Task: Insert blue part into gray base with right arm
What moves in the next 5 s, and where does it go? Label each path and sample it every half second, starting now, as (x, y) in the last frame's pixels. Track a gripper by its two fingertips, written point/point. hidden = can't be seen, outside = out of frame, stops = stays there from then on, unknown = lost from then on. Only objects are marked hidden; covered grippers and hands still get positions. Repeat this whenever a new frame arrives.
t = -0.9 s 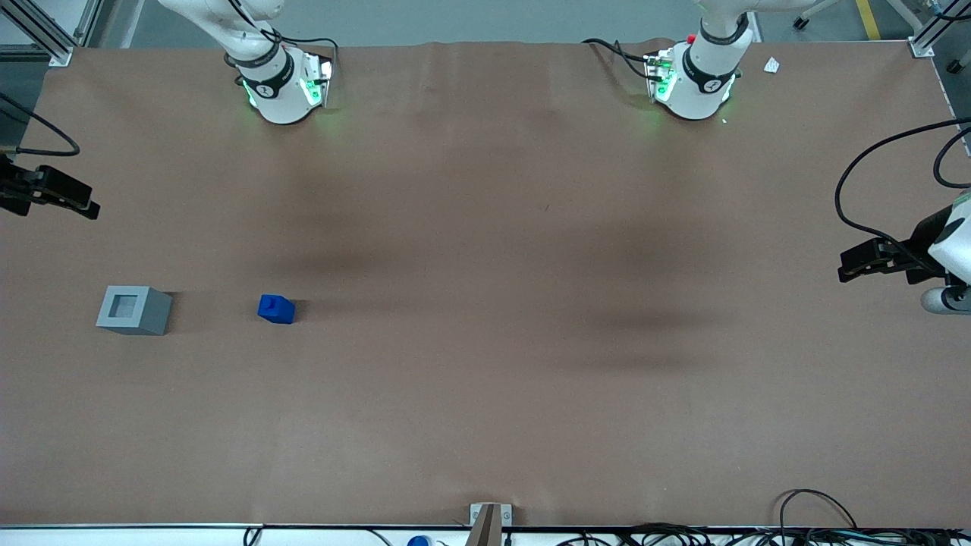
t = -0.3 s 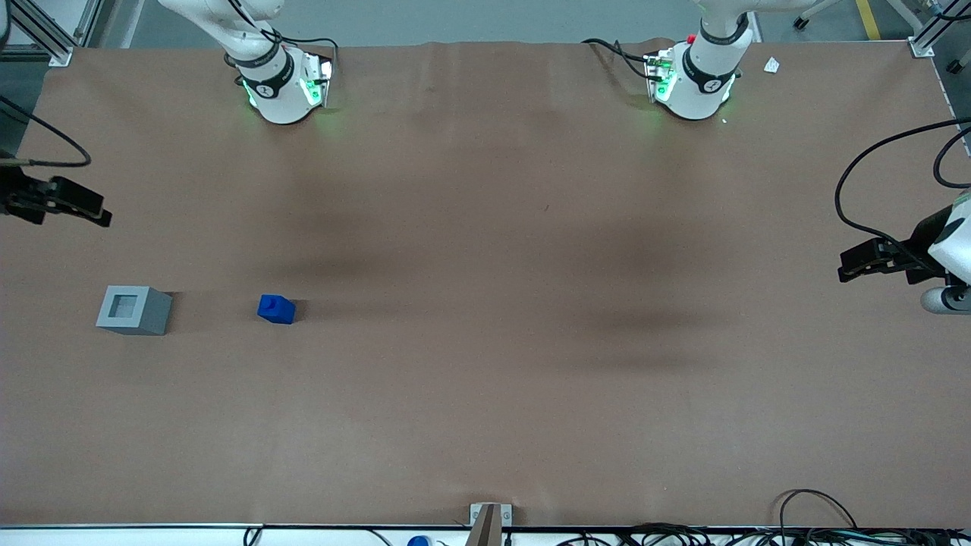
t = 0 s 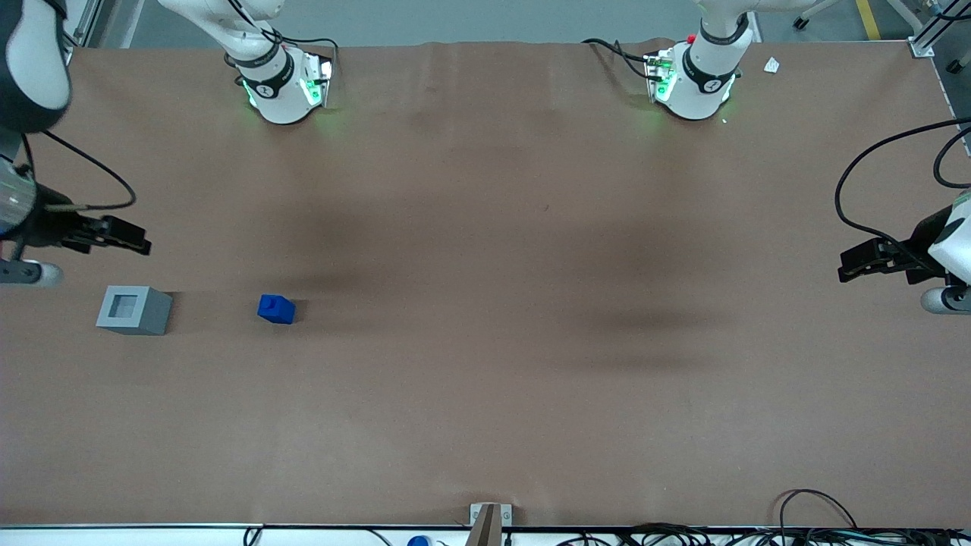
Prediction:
blue part: (276, 309) (276, 309) (276, 309) (276, 309) (276, 309) (278, 309) (264, 308) (203, 301) (125, 298) (98, 305) (108, 304)
gripper: (93, 247)/(147, 248) (178, 270)/(225, 276) (217, 299)/(259, 304) (244, 308)/(283, 312) (251, 308)/(289, 312) (262, 310)/(285, 312) (258, 309)/(279, 312) (185, 303)/(207, 306) (98, 297)/(121, 298) (77, 308)/(100, 311) (89, 302)/(111, 304)

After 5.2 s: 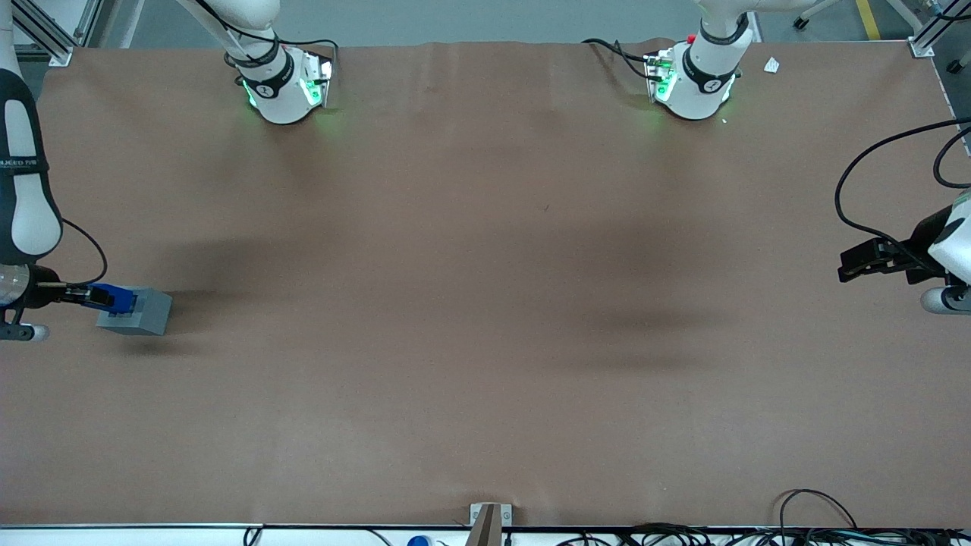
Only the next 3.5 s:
gripper: (90, 300)/(112, 302) (91, 300)/(113, 301) (94, 302)/(116, 303) (95, 308)/(117, 309) (93, 310)/(119, 311) (79, 311)/(120, 313) (21, 279)/(76, 277) (39, 246)/(100, 246)

